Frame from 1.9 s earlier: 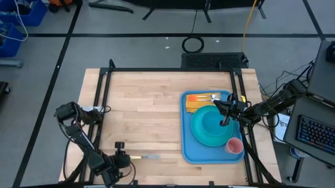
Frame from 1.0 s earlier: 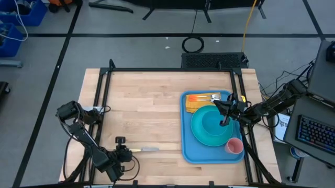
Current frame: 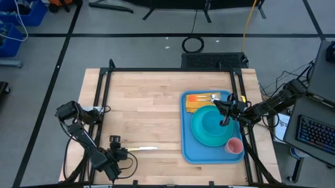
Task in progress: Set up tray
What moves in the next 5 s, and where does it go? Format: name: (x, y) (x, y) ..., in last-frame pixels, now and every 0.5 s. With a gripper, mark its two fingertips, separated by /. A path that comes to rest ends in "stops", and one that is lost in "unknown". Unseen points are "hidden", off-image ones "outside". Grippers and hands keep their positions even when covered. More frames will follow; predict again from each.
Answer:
knife with pale yellow handle: (139, 149) (140, 148) (140, 149) (140, 151) (146, 165) (148, 170) stops
robot's left gripper: (119, 145)/(118, 150) (121, 143)/(121, 148) (122, 146)/(122, 150) (122, 150)/(122, 152) (127, 147)/(127, 147) (127, 168)/(125, 172) (130, 167)/(127, 177) (132, 169)/(130, 178) (134, 171)/(131, 180) stops

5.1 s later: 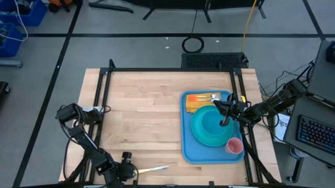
knife with pale yellow handle: (150, 169) (151, 170) (151, 171) (156, 158) (160, 145) (164, 130) (167, 111) (171, 93) (176, 87) (181, 90) (185, 92)
robot's left gripper: (134, 169)/(133, 176) (135, 168)/(134, 172) (136, 168)/(134, 173) (137, 167)/(136, 170) (142, 152)/(141, 155) (152, 127)/(152, 129) (161, 102)/(161, 105) (157, 90)/(158, 93) (161, 88)/(161, 91) (167, 92)/(167, 94) (171, 92)/(170, 95)

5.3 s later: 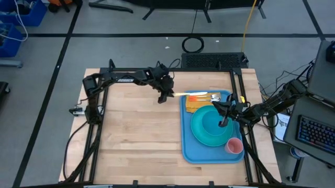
knife with pale yellow handle: (188, 94) (192, 97) (196, 99) (199, 101) (201, 100) (202, 102) (203, 104) (203, 102) (202, 102) (202, 104) (203, 105)
robot's left gripper: (173, 94)/(173, 97) (178, 96)/(178, 98) (181, 99)/(181, 101) (184, 100)/(184, 102) (185, 101)/(185, 103) (188, 102)/(188, 104) stops

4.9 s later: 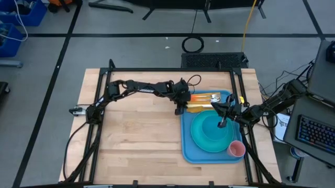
robot's left gripper: (187, 105)/(187, 107) (187, 104)/(187, 106) (189, 103)/(189, 107) (189, 102)/(189, 105) (185, 93)/(185, 93) (170, 75)/(170, 75) (150, 87)/(150, 87) (140, 97)/(140, 98) (138, 108)/(138, 108) (139, 96)/(140, 98) (139, 94)/(139, 95)

